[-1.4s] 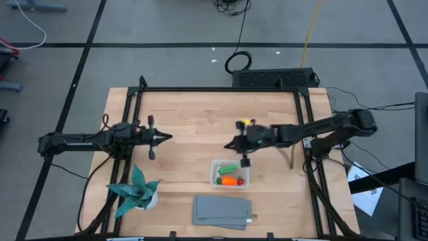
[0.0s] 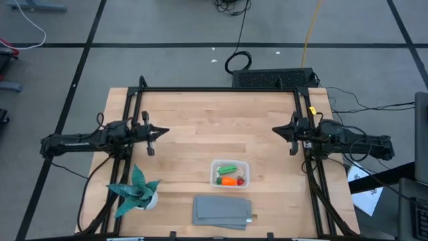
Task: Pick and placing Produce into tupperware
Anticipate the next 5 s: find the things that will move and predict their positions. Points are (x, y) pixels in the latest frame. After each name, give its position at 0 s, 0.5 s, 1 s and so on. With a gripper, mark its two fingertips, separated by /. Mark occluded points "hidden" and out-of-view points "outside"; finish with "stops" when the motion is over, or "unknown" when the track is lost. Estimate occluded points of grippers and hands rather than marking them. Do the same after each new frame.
robot's left gripper: (170, 130)/(170, 130) (166, 132)/(166, 132) (164, 135)/(164, 135) (164, 136)/(164, 136) stops

